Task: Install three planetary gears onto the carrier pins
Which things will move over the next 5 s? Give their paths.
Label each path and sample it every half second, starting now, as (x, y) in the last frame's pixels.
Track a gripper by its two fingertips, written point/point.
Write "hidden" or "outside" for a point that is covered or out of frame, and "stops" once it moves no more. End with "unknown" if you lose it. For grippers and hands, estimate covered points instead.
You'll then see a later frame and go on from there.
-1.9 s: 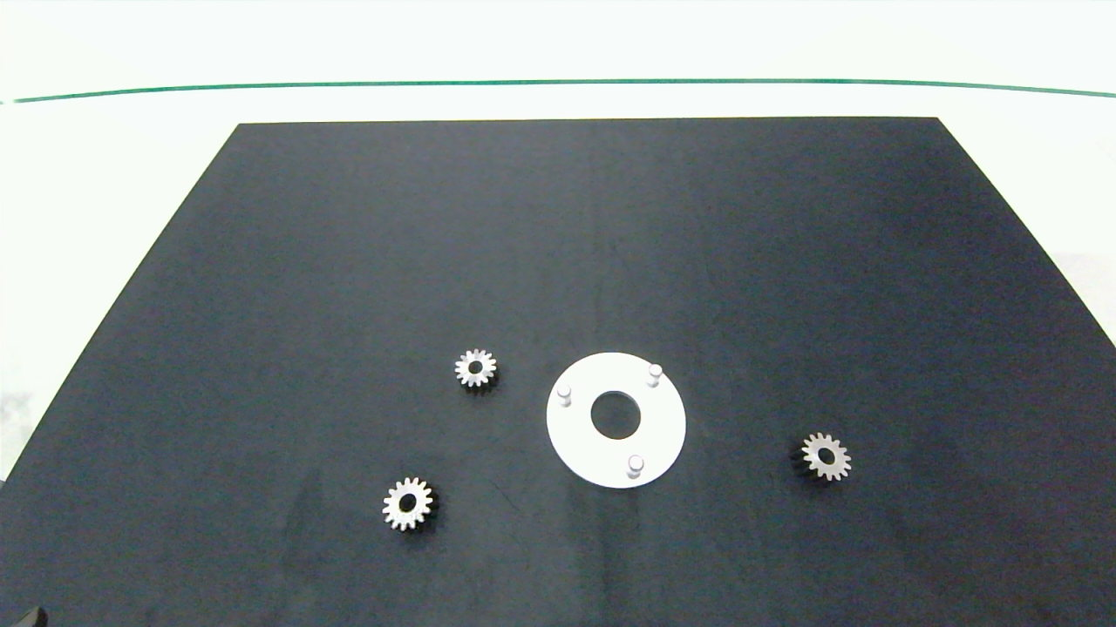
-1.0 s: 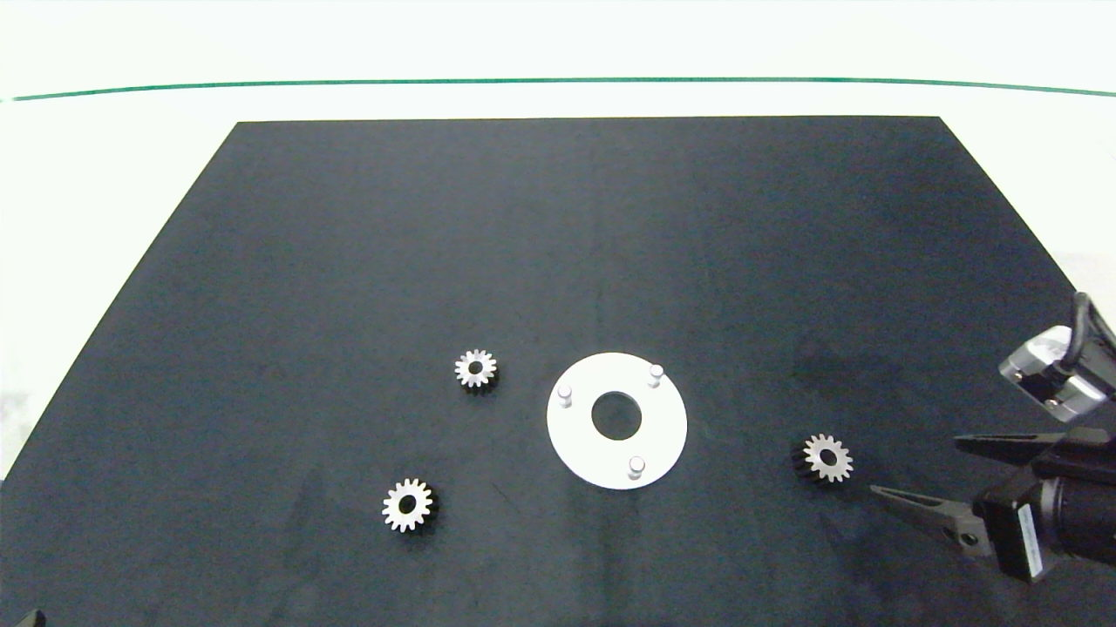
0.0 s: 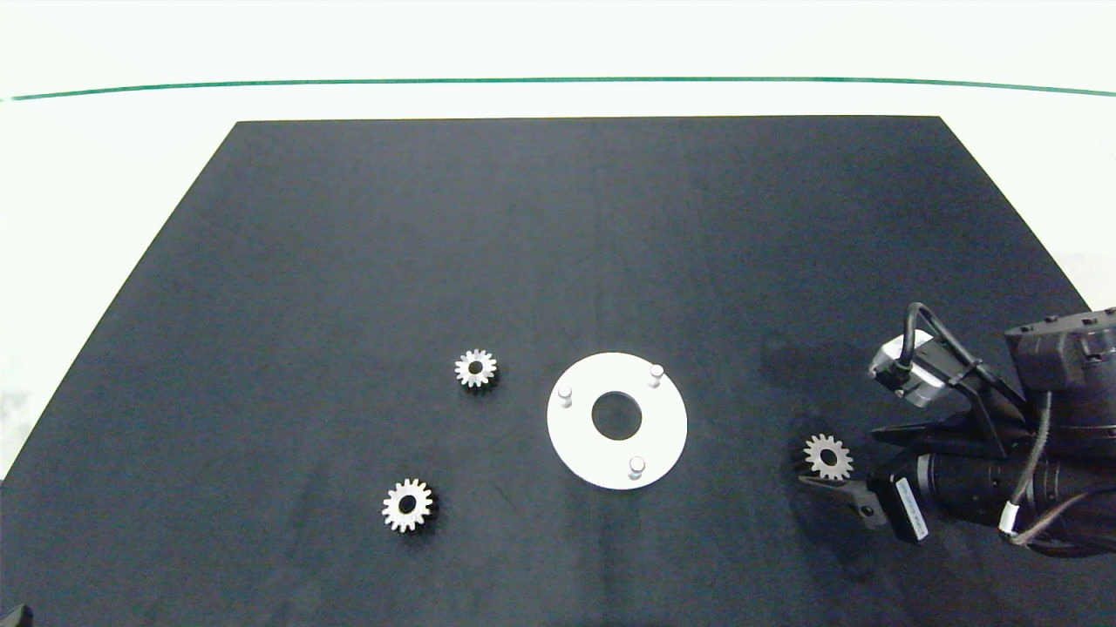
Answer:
robot's left gripper: outside/(14, 611) outside/(3, 606) outside/(4, 605) outside outside stops
robot's right gripper: (805, 475)/(871, 432) (801, 469)/(855, 432) (793, 464)/(835, 435) (797, 461)/(828, 439) (804, 456)/(824, 442) (810, 453)/(820, 446) (816, 452)/(820, 449) (839, 425)/(843, 421) (808, 430)/(881, 370) (815, 457)/(886, 395) (794, 454)/(866, 397)

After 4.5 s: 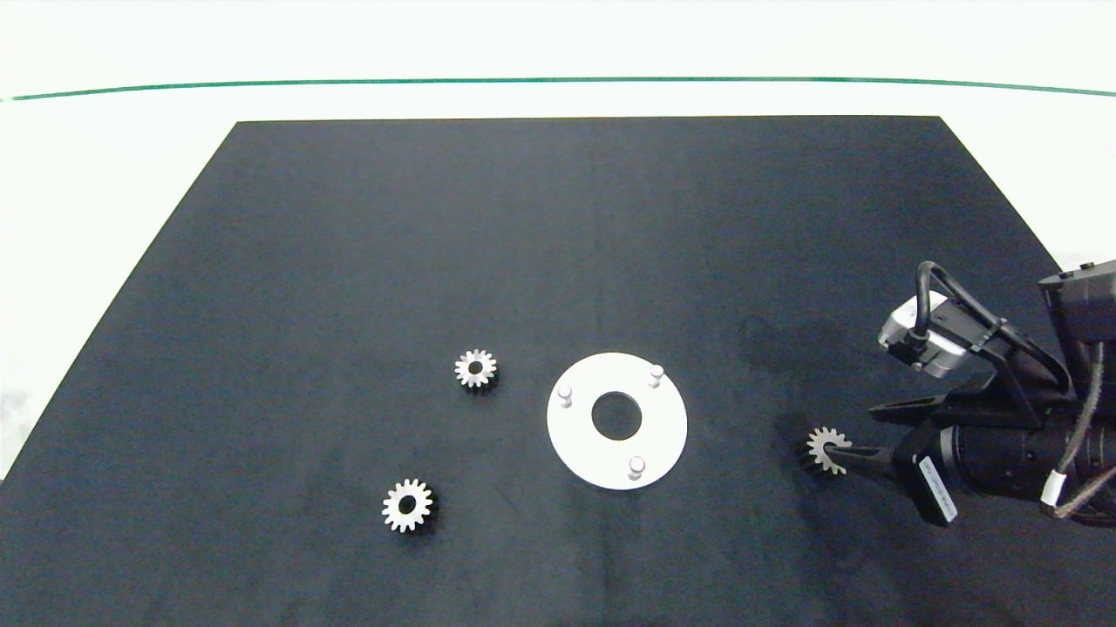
silver planetary gear: (827, 453) (827, 453) (827, 453) (827, 453) (827, 453) (825, 451) (825, 450) (826, 452) (833, 440) (753, 381) (726, 356)
robot's right gripper: (814, 458)/(886, 396) (793, 454)/(865, 398) (801, 477)/(863, 430) (805, 470)/(855, 432) (799, 462)/(836, 435) (800, 456)/(826, 437) (805, 454)/(821, 442) (810, 453)/(817, 447) (822, 439)/(828, 435) (799, 354)/(806, 350) (754, 356)/(760, 352)

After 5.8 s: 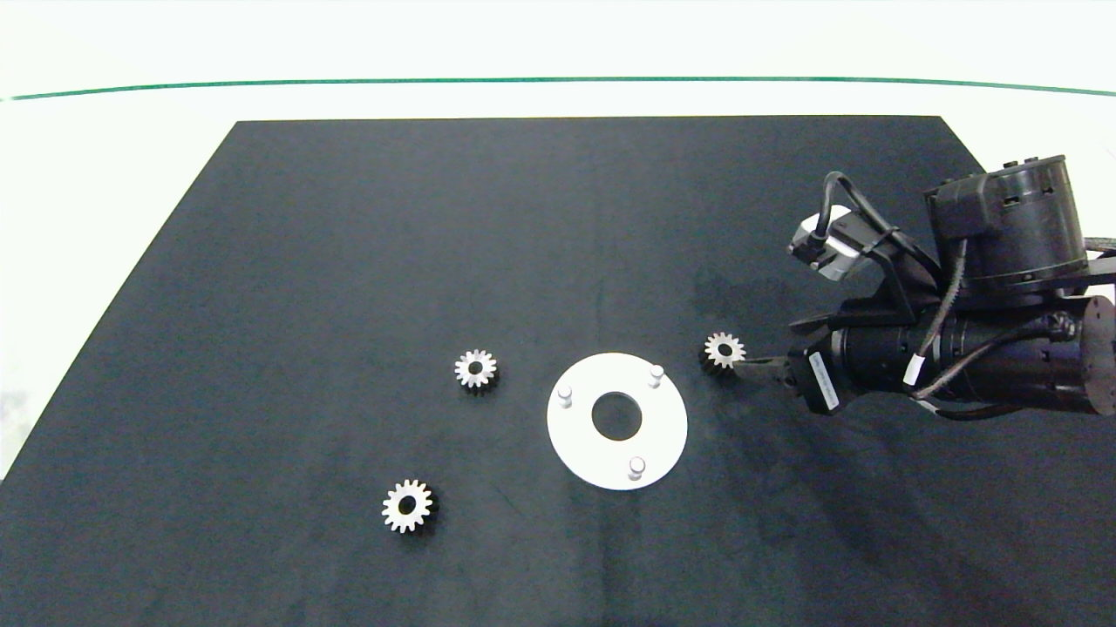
robot's right gripper: (729, 366)/(801, 319) (714, 363)/(783, 320) (707, 362)/(769, 323) (702, 355)/(754, 324) (703, 354)/(744, 329) (706, 351)/(736, 332) (708, 352)/(728, 339) (712, 352)/(722, 346) stops

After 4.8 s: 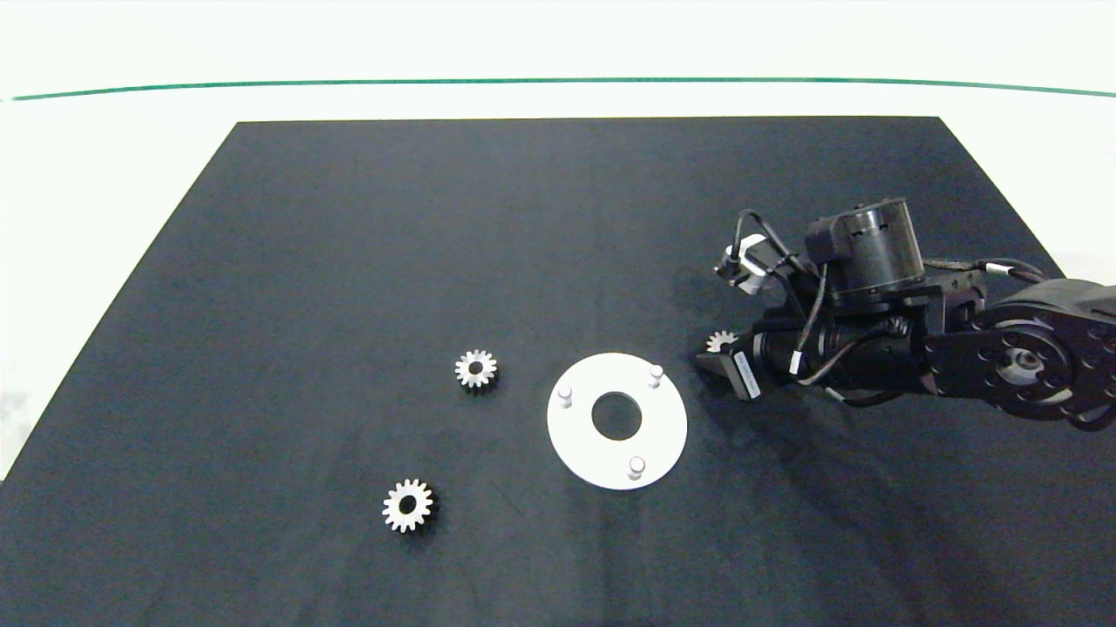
silver planetary gear: (724, 352) (725, 342) (707, 346) (686, 358) (670, 357) (660, 358) (657, 364) (656, 368) stops
robot's right gripper: (718, 351)/(718, 351) (716, 337)/(716, 337) (702, 339)/(702, 339) (678, 351)/(678, 351) (661, 346)/(661, 346) (652, 352)/(652, 352) (652, 357)/(652, 357) (615, 389)/(682, 335) (613, 386)/(680, 332) (689, 374)/(769, 311) (1009, 437)/(1112, 358)

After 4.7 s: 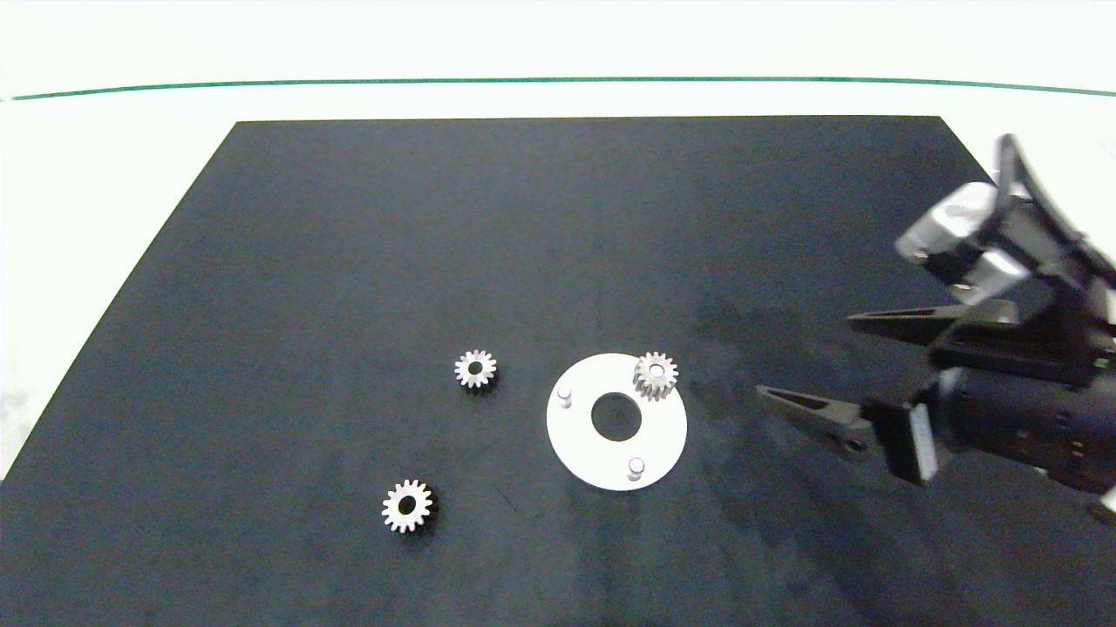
robot's left gripper: outside outside/(122, 619) (169, 411)/(279, 473) (242, 460)/(332, 537) (251, 471)/(338, 550) (310, 510)/(383, 602) (349, 494)/(422, 578) (361, 489)/(434, 568) (374, 479)/(440, 546) (387, 475)/(443, 529) (394, 491)/(437, 533)
robot's right gripper: (767, 387)/(855, 319) outside outside outside outside outside outside outside outside stops

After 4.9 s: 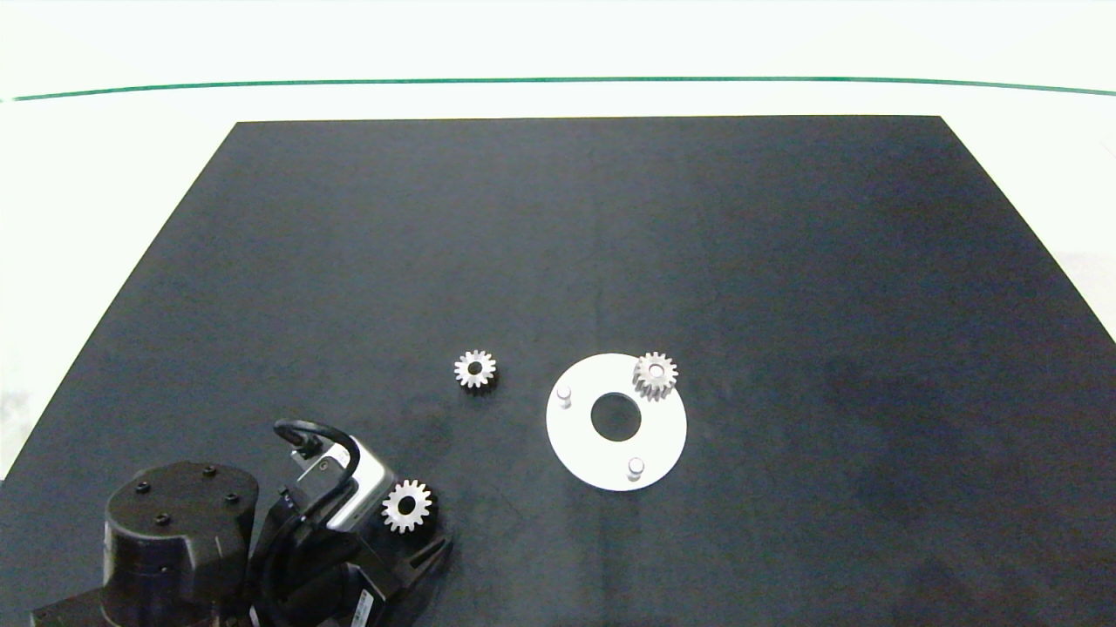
silver planetary gear: (410, 507) (412, 509) (415, 512) (415, 507) (415, 509) (434, 494) (458, 484) (515, 503) (544, 491) hidden hidden
robot's left gripper: (393, 489)/(439, 534) (398, 494)/(433, 528) (403, 500)/(427, 523) (410, 501)/(422, 513) (414, 507)/(417, 510) (418, 498)/(418, 498) (462, 476)/(462, 476) (515, 501)/(515, 501) (540, 485)/(540, 485) (613, 471)/(613, 471) (660, 463)/(660, 463)

